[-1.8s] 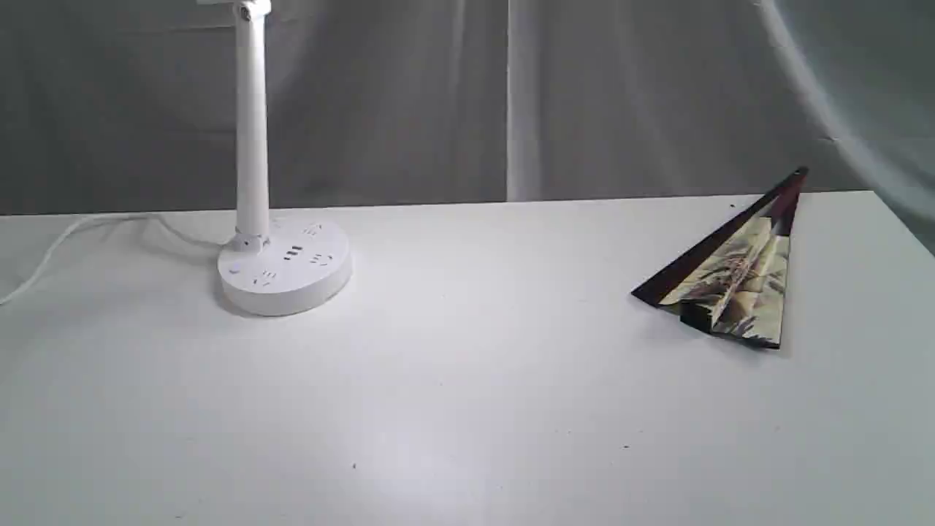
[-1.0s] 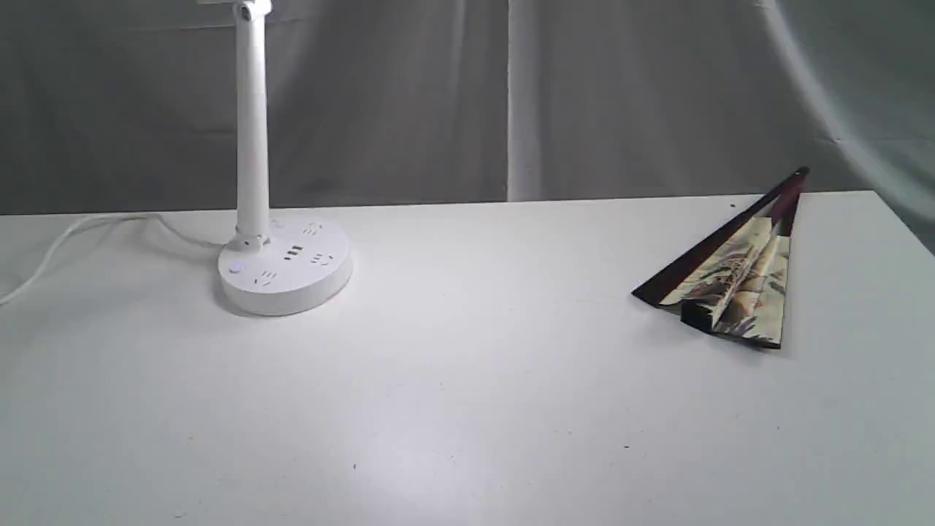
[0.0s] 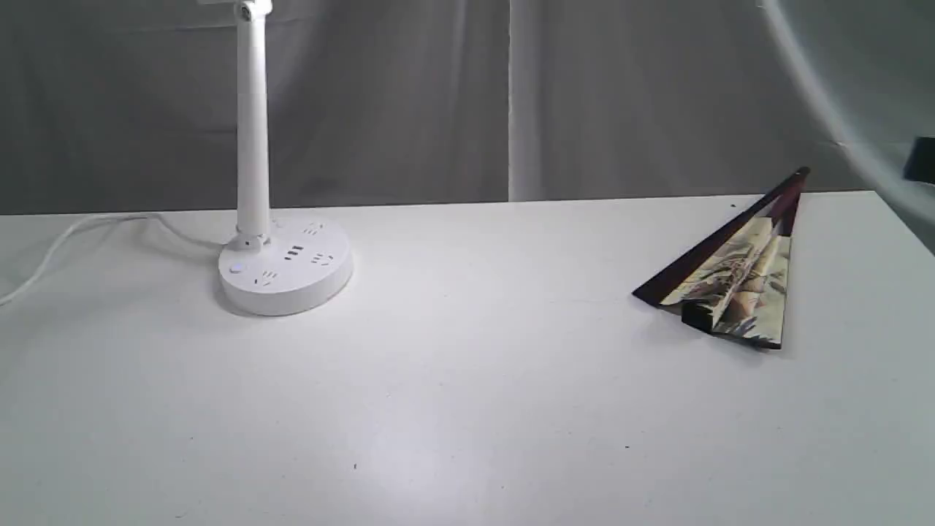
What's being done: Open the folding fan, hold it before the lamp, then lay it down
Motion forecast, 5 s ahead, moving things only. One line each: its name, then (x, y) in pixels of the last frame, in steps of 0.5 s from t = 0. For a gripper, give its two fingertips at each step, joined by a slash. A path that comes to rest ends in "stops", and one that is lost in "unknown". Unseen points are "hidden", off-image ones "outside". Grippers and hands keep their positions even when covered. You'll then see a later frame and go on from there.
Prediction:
painted folding fan: (738, 273) (738, 273) (738, 273) (738, 273) (735, 276) (725, 269) (711, 257) (657, 253) (605, 303) (550, 290) (517, 279)
robot's right gripper: outside (778, 178)/(809, 184) (699, 212)/(760, 227) (699, 273)/(754, 292) (702, 279)/(746, 295) (713, 281)/(733, 286) (714, 263)/(725, 262) (658, 262)/(665, 261) (623, 314)/(629, 313) (570, 306)/(575, 306) (539, 302)/(544, 302)

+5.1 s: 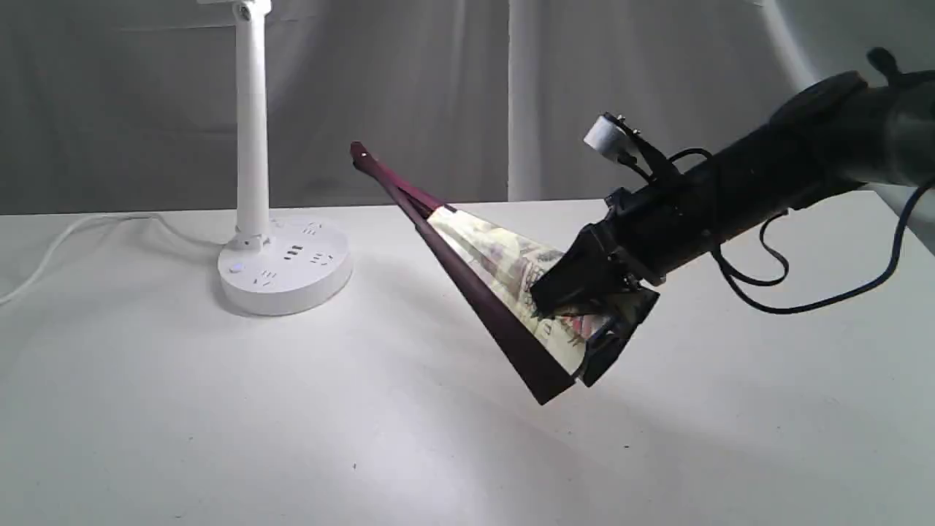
painted folding fan: (513, 278) (505, 270) (475, 355) (416, 330) (316, 324) (258, 324) (264, 333) (269, 343) (279, 304) (277, 299) (275, 294)
robot's left gripper: outside outside (102, 203)/(102, 203) (102, 141)/(102, 141) (41, 71)/(41, 71) (64, 241)/(65, 242) (126, 268)/(161, 314) (170, 280)/(193, 340) (199, 284)/(218, 329) (211, 306)/(217, 320) (221, 320)/(223, 322)
robot's right gripper: (538, 300)/(543, 300) (532, 292)/(537, 292) (521, 368)/(523, 362) (490, 341)/(490, 330) (374, 305)/(372, 292) (360, 289)/(356, 275) (361, 310)/(359, 296) (352, 325)/(349, 311) (330, 313)/(328, 300) (331, 303)/(329, 291) (332, 345)/(327, 267)

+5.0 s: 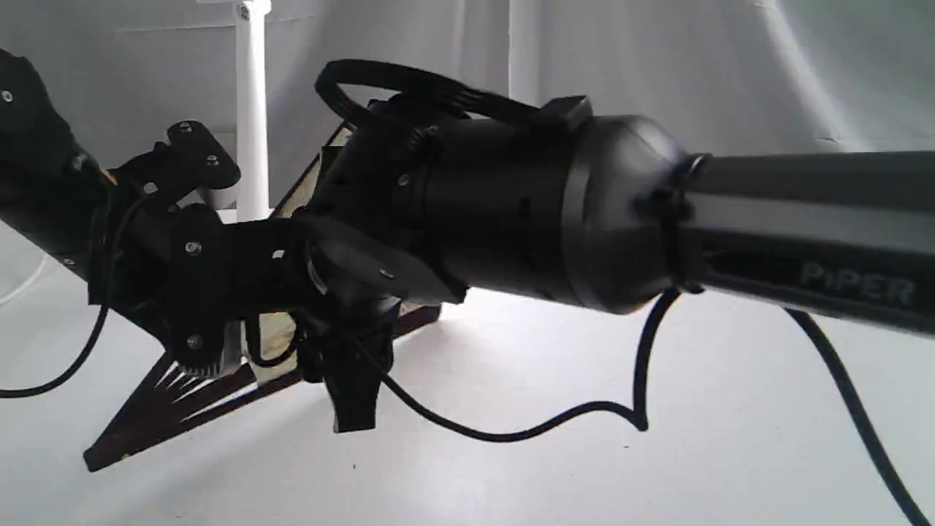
painted folding fan: (275, 294) (298, 266) (321, 238) (344, 252) (368, 295) (382, 309) (382, 309) (399, 300) (416, 290) (425, 278) (415, 268)
robot's left gripper: (221, 320)/(223, 322) (222, 320)/(223, 322) (237, 272)/(239, 273) (285, 304)/(287, 304) (318, 348)/(320, 348) (338, 352)/(340, 352) (346, 356)/(348, 356) (356, 333)/(358, 332) (404, 356)/(405, 356) (403, 335)/(404, 335) (375, 325)/(375, 325)
robot's right gripper: (332, 345)/(327, 267) (349, 288)/(369, 203) (524, 215)/(531, 211) (387, 391)/(395, 396) (359, 436)/(424, 480) (376, 340)/(445, 394) (384, 341)/(425, 376) (406, 313)/(432, 341) (404, 322)/(417, 332) (391, 315)/(415, 330) (459, 278)/(480, 297)

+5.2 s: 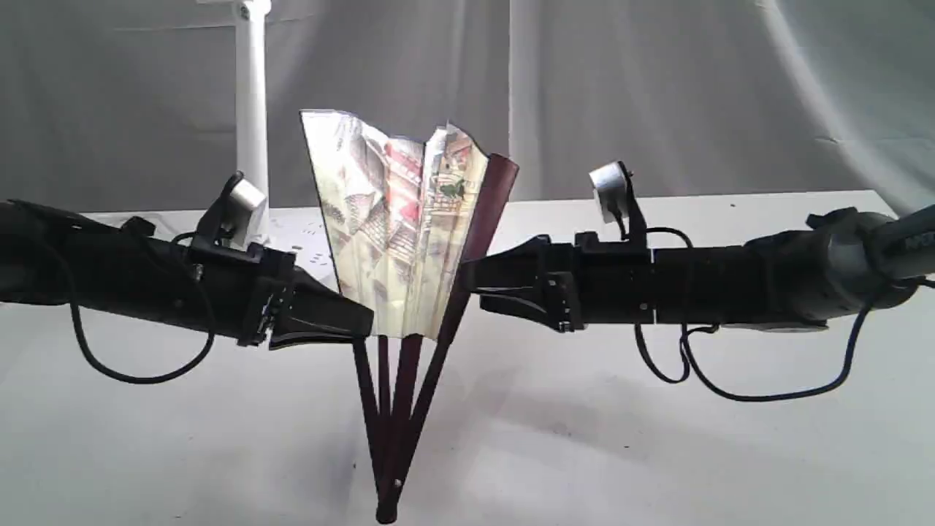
painted folding fan: (405, 266) (398, 260) (399, 253) (398, 252) (410, 253) (413, 251) (416, 242) (423, 236) (425, 246) (427, 259) (428, 260)
robot's left gripper: (374, 325)/(374, 324) (374, 325)/(374, 324) (378, 305)/(378, 304) (378, 304)/(378, 303) (396, 306)/(396, 305) (396, 306)/(396, 305) (396, 300)/(397, 299) (398, 288)/(398, 287) (394, 260)/(405, 230) (391, 239)/(404, 212) (384, 211)/(401, 189)
robot's right gripper: (462, 277)/(483, 296) (455, 208)/(474, 228) (457, 209)/(479, 229) (464, 228)/(490, 249) (452, 202)/(472, 229) (458, 207)/(466, 218) (462, 199)/(464, 205) (470, 195)/(471, 200) (468, 209)/(470, 212) (468, 217)/(469, 220) (468, 218)/(470, 221)

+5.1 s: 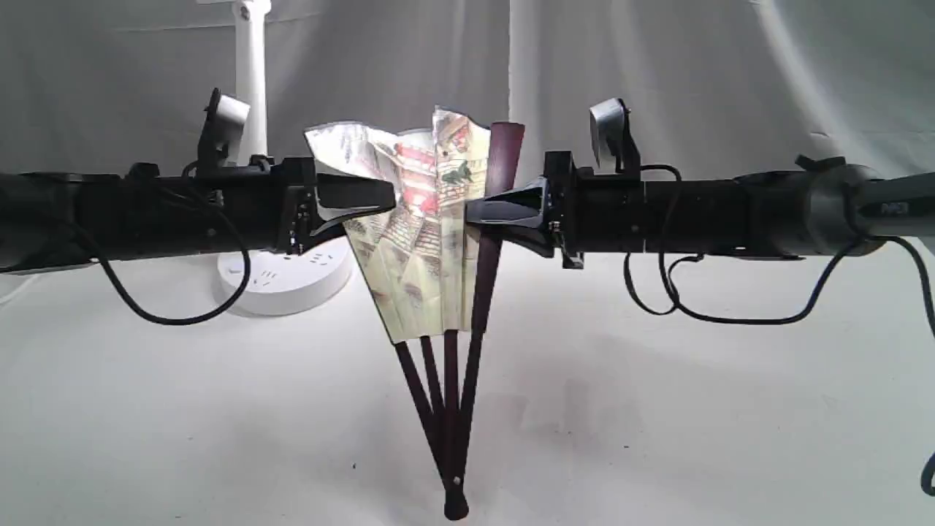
painted folding fan: (428, 260) (429, 259) (431, 260) (434, 265) (435, 271) (441, 267) (449, 261) (452, 241) (428, 174) (397, 131) (401, 126)
robot's left gripper: (384, 209)/(399, 190) (388, 201)/(389, 201) (388, 202)/(389, 201) (393, 200)/(393, 199) (395, 212)/(395, 211) (396, 214)/(396, 213) (394, 205)/(394, 204) (386, 181)/(386, 179) (311, 131)/(311, 129) (280, 68)/(280, 66) (284, 108)/(284, 106)
robot's right gripper: (468, 217)/(470, 220) (468, 219)/(470, 223) (468, 219)/(470, 223) (464, 194)/(476, 221) (463, 179)/(475, 205) (470, 175)/(472, 179) (488, 165)/(489, 167) (519, 152)/(520, 155) (519, 58)/(519, 62) (521, 48)/(520, 52) (544, 48)/(544, 52)

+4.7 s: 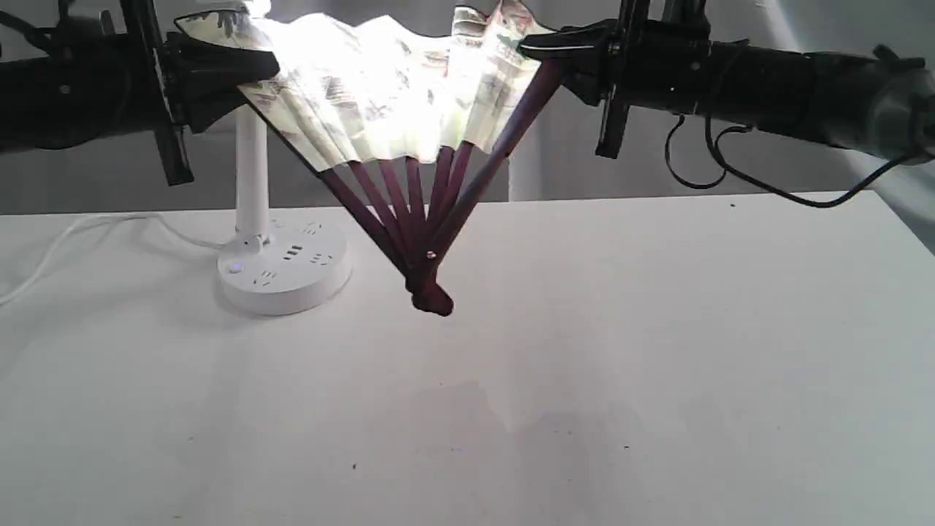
painted folding fan: (394, 126) (407, 126) (422, 125) (444, 121) (466, 120) (479, 165) (492, 204) (490, 144) (489, 122) (494, 229) (502, 341)
robot's left gripper: (279, 68)/(279, 66) (281, 109)/(281, 107) (234, 118)/(234, 116) (232, 120)/(232, 118) (239, 130)/(239, 128) (255, 184)/(255, 183) (260, 252)/(260, 250) (234, 192)/(234, 190) (217, 161)/(217, 159) (228, 294)/(228, 292) (233, 417)/(233, 415)
robot's right gripper: (528, 45)/(527, 50) (546, 48)/(546, 52) (613, 49)/(613, 53) (684, 59)/(684, 63) (729, 80)/(729, 85) (781, 135)/(781, 140) (783, 183)/(782, 189) (812, 88)/(811, 93) (817, 83)/(816, 90) (798, 187)/(798, 194) (827, 319)/(827, 326)

